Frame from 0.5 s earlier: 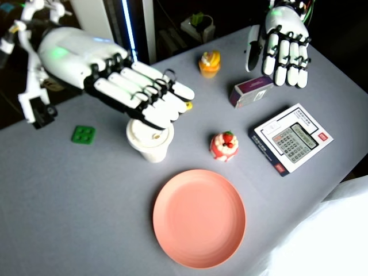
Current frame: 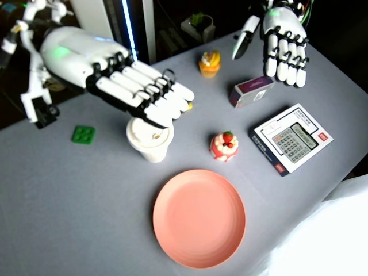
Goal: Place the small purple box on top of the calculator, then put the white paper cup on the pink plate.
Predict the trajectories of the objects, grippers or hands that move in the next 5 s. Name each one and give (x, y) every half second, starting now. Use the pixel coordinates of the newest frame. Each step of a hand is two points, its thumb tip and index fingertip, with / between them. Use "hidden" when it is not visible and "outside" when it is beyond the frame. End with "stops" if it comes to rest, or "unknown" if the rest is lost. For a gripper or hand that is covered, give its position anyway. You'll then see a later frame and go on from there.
small purple box: (251, 91) (251, 91) (251, 91) (252, 88) (266, 94) (289, 108) (305, 124) (299, 134) stops
left robot hand: (163, 96)/(192, 97) (163, 96)/(192, 98) (163, 97)/(193, 98) (163, 97)/(193, 98) (163, 97)/(193, 98) (164, 97)/(193, 99) (164, 98)/(193, 99) (164, 98)/(193, 100) (163, 93)/(192, 94) (158, 109)/(188, 121) (160, 120)/(188, 141)
right robot hand: (234, 58)/(269, 75) (235, 66)/(264, 86) (237, 74)/(260, 97) (242, 78)/(253, 103) (257, 88)/(267, 112) (277, 105)/(294, 126) (290, 124)/(311, 141) (282, 125)/(320, 155) (278, 104)/(344, 130) (278, 77)/(352, 86) (275, 67)/(351, 68)

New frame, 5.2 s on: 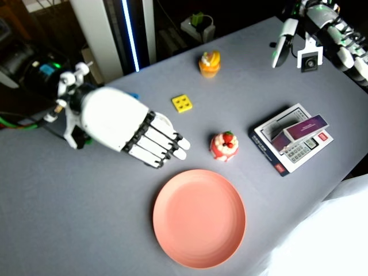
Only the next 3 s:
white paper cup: (151, 137) (168, 157) (185, 178) (202, 198) (208, 201) (209, 196) (209, 191)
left robot hand: (162, 123)/(188, 147) (173, 140)/(204, 173) (184, 157)/(221, 199) (195, 174)/(237, 225) (209, 172)/(256, 229) (209, 156)/(257, 207) (195, 129)/(251, 179)
right robot hand: (274, 67)/(349, 67) (270, 67)/(343, 66) (267, 68)/(338, 64) (264, 68)/(332, 63) (265, 69)/(333, 61) (265, 70)/(331, 62) (265, 69)/(329, 61)

